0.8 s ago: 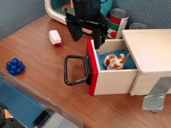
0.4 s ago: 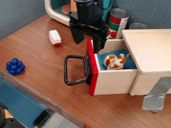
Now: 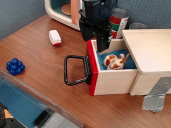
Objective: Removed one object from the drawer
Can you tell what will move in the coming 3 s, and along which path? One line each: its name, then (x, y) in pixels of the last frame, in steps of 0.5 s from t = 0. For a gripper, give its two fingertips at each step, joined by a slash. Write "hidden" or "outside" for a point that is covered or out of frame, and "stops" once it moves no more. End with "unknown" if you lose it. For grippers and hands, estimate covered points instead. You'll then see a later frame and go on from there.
black robot gripper: (86, 41)/(100, 52) (96, 41)/(109, 53) (103, 43)/(115, 55) (105, 48)/(116, 61) (102, 52)/(114, 64) (101, 56)/(113, 68) (101, 56)/(108, 65)

